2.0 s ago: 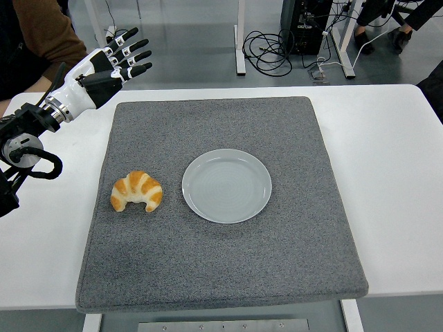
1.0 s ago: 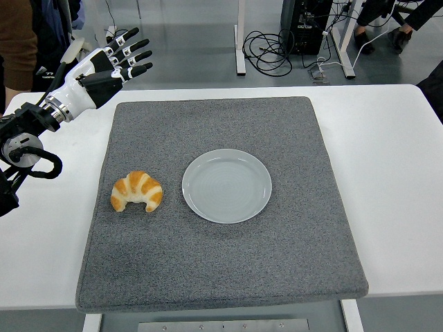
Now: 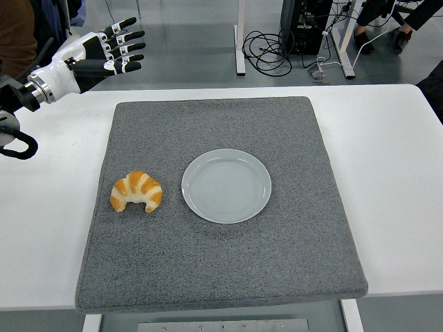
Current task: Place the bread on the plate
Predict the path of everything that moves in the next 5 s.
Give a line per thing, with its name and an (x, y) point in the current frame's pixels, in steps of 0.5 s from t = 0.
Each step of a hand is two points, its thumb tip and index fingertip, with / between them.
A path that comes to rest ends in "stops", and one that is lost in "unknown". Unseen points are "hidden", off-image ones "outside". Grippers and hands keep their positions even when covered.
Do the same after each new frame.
croissant: (136, 190) (136, 190) (136, 190) (136, 190) (136, 190) (136, 190) (136, 190) (137, 190) (136, 181) (134, 173) (111, 141)
black and white robot hand: (141, 66)/(136, 19) (130, 93)/(146, 27) (106, 131)/(144, 59) (95, 158)/(134, 90) (112, 184)/(146, 118) (128, 200)/(158, 138) (137, 207)/(165, 149) (143, 210)/(168, 163) (139, 198)/(163, 169) (136, 188)/(160, 167) (112, 156)/(138, 136)

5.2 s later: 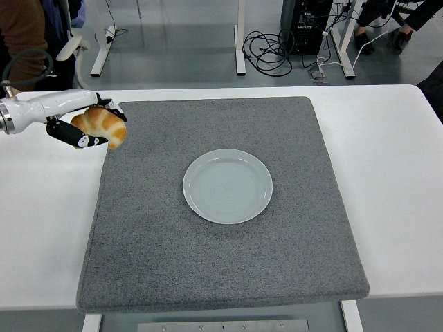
croissant: (99, 126) (124, 70) (202, 67) (247, 103) (245, 145) (240, 174) (229, 180) (224, 177) (223, 175) stops
black and white robot hand: (100, 141)/(127, 120) (126, 87)/(155, 65) (202, 83)/(231, 63) (246, 118)/(276, 100) (245, 158)/(273, 142) (239, 186)/(266, 171) (229, 192)/(255, 176) (223, 190)/(249, 173) (223, 188)/(249, 169) (225, 185)/(251, 160) (225, 186)/(251, 153)

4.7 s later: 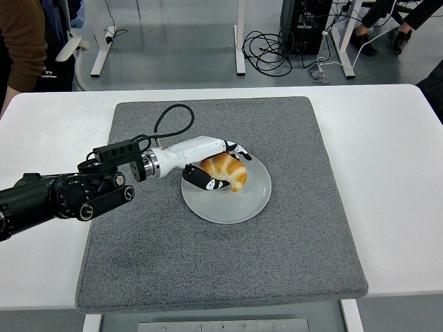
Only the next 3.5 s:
black and white robot hand: (225, 184)/(251, 159) (226, 187)/(252, 150) (226, 171)/(251, 133) (230, 113)/(250, 66) (216, 52)/(226, 15) (169, 14)/(160, 0) (150, 35)/(137, 8) (159, 75)/(147, 40)

